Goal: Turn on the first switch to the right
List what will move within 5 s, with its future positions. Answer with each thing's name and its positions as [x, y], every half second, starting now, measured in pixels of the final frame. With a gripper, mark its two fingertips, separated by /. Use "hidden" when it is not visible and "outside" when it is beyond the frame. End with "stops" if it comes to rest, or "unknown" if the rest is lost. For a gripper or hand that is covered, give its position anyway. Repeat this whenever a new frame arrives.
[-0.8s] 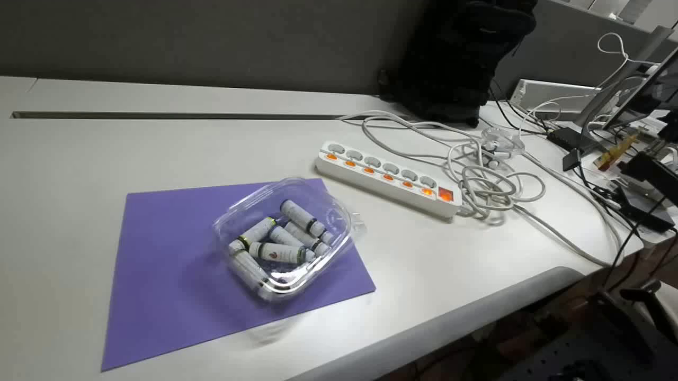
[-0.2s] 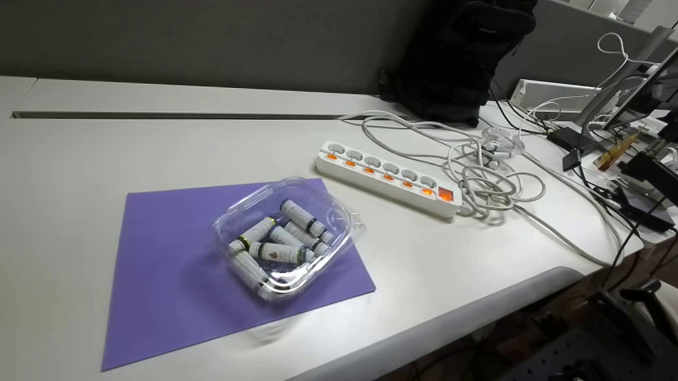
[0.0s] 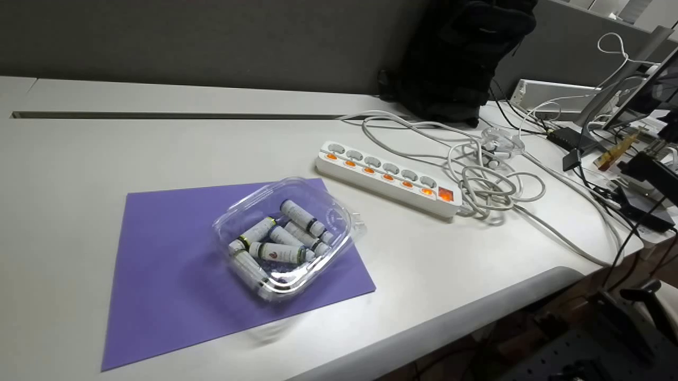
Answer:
black two-finger robot gripper: outside outside [368, 11]/[440, 25] [395, 85]/[465, 99] [409, 110]/[476, 124] [420, 125]/[477, 140] [433, 162]/[459, 172] [427, 183]/[433, 185] [426, 191]/[430, 192] [429, 193]/[434, 195] [430, 195]/[434, 196]

